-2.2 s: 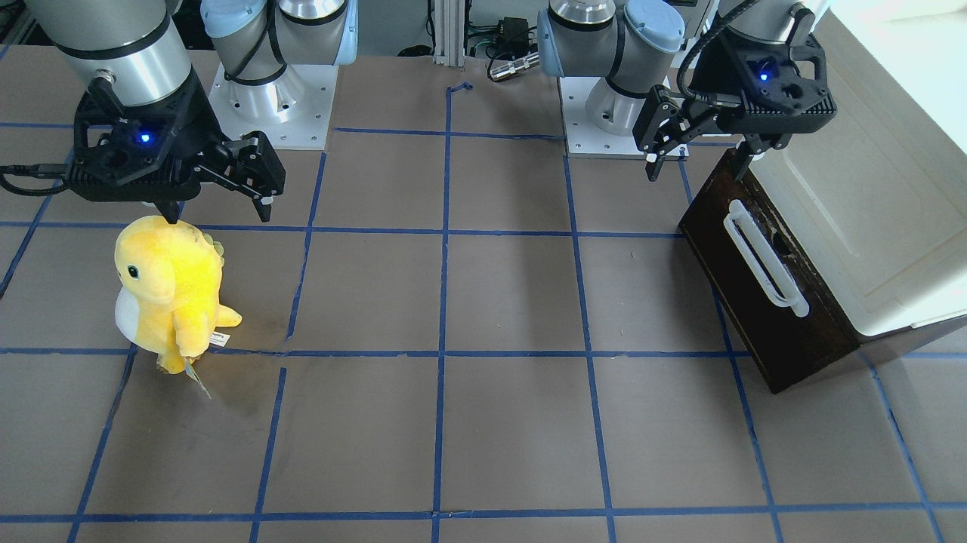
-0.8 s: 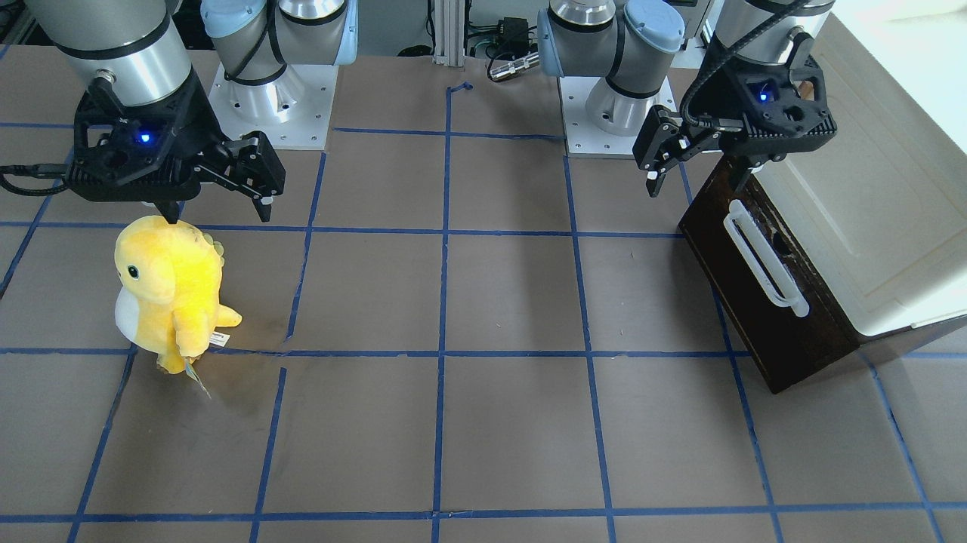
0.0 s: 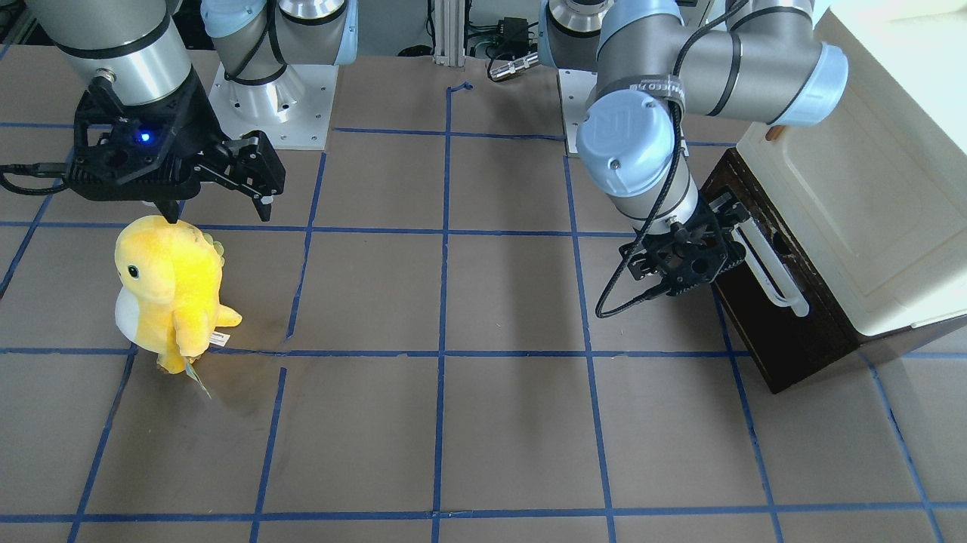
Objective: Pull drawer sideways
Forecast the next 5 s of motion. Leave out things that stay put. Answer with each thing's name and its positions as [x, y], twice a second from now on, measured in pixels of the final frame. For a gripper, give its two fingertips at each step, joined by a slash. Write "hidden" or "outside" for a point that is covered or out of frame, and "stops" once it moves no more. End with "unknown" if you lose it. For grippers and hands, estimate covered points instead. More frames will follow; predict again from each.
right gripper: [716, 241]/[746, 213] [727, 247]/[747, 220] [738, 252]/[748, 228] [748, 254]/[755, 235] [758, 259]/[766, 242] [769, 264]/[778, 249] [774, 267]/[782, 253] [777, 268]/[784, 257] [777, 268]/[784, 258] [773, 272]/[779, 262] [769, 275]/[773, 266]

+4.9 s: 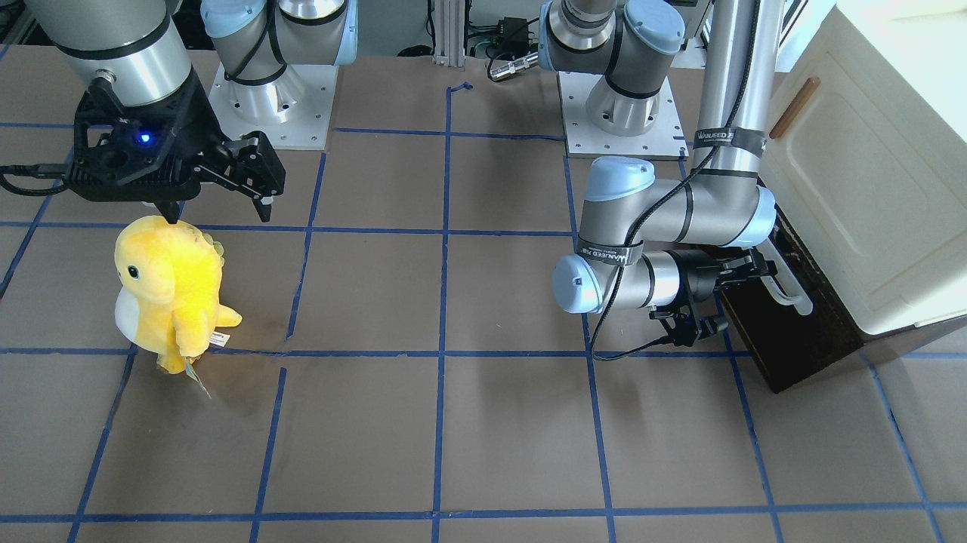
dark wooden drawer with white handle: [789, 271] [786, 271] [783, 271] [780, 271] [773, 271] [767, 272] [761, 272] [755, 273] stops
right gripper: [771, 275]/[775, 265] [764, 275]/[769, 266] [757, 275]/[762, 267] [750, 275]/[754, 268] [739, 278]/[744, 270] [728, 280]/[733, 272] [718, 282]/[722, 274] [708, 284]/[711, 275] [704, 285]/[708, 275] [707, 285]/[713, 272] [686, 280]/[693, 260]

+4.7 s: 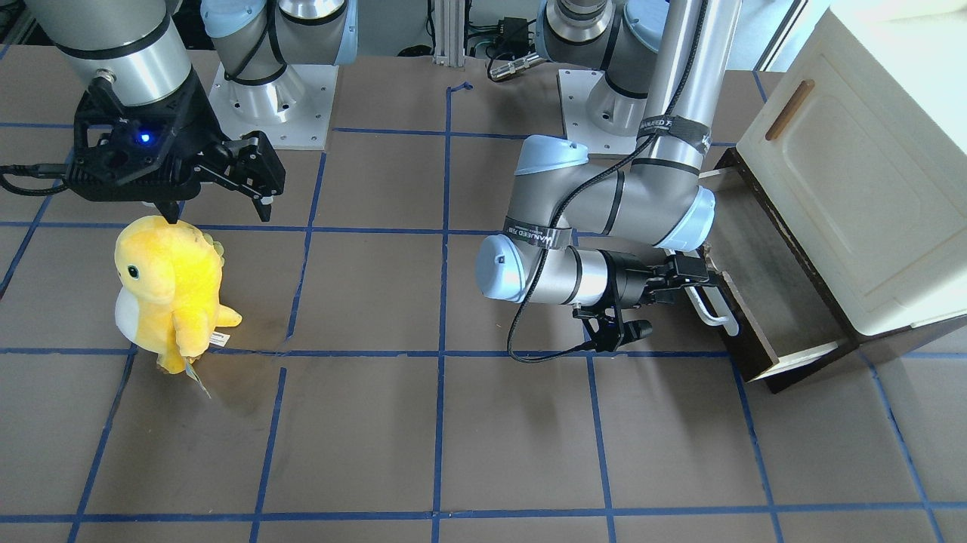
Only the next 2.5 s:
right gripper: [709, 285]/[715, 271] [669, 277]/[677, 251] [626, 254]/[650, 226] [577, 201]/[643, 194] [595, 183]/[673, 182] [645, 181]/[721, 180]

